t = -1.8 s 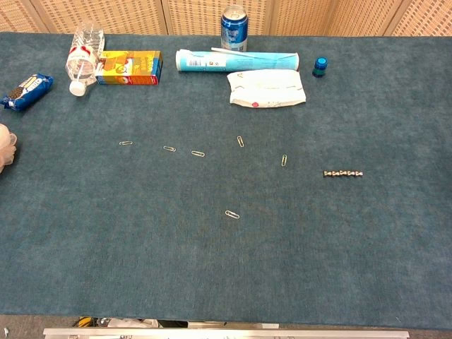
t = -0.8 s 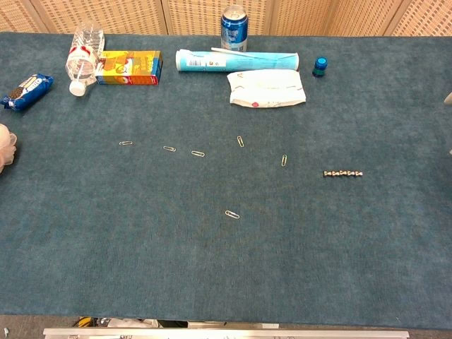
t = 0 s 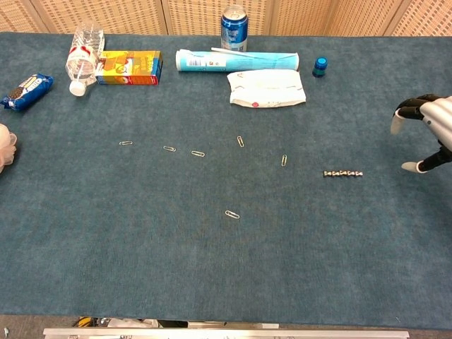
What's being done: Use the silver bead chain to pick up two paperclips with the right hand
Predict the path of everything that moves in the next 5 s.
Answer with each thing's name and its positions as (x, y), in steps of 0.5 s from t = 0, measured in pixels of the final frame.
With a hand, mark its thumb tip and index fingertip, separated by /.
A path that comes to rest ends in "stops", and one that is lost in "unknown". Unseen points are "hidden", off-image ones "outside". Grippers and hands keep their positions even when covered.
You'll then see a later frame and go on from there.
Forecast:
silver bead chain: (343, 173) (343, 173) (343, 173) (343, 173) (343, 173) (343, 173) (343, 173) (343, 172) (344, 172) (348, 174) (358, 165)
right robot hand: (403, 166)/(394, 132) (383, 179)/(376, 152) (375, 175)/(373, 155) (369, 178)/(367, 162) (363, 179)/(361, 167) (358, 179)/(356, 167) (355, 180)/(354, 168) (355, 177)/(353, 168) (355, 177)/(354, 168) (359, 178)/(359, 170) (370, 168)/(370, 159)

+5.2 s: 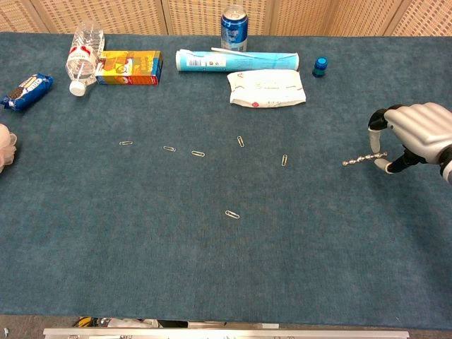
silver bead chain: (364, 159) (355, 141) (328, 142) (307, 145) (294, 142) (282, 130) (270, 126) (260, 129) (256, 129) (276, 121) (309, 136)
silver paperclip: (284, 160) (284, 160) (284, 160) (283, 159) (277, 152) (266, 140) (255, 138) (246, 140) (242, 140) (260, 133) (291, 146)
silver paperclip: (240, 141) (240, 141) (240, 141) (240, 141) (240, 141) (240, 141) (240, 141) (241, 141) (247, 139) (266, 132) (296, 146)
right robot hand: (376, 161)/(376, 152) (366, 142)/(365, 132) (338, 142)/(336, 134) (316, 145)/(314, 137) (302, 141)/(300, 133) (290, 129)/(287, 121) (276, 126)/(275, 118) (265, 128)/(264, 120) (262, 128)/(261, 121) (284, 121)/(282, 113) (317, 136)/(315, 128)

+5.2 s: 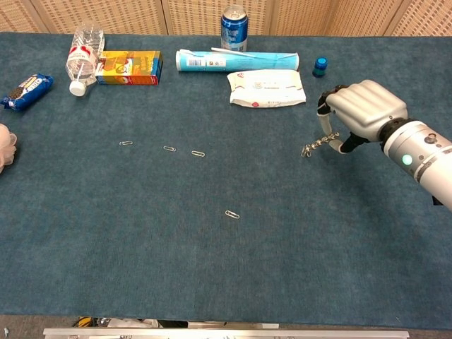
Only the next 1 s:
silver bead chain: (322, 141) (333, 153) (335, 157)
silver paperclip: (304, 152) (312, 160) (316, 158)
silver paperclip: (308, 152) (315, 160) (318, 159)
right robot hand: (331, 143)/(328, 134) (344, 155)/(340, 143) (369, 159)/(350, 114)

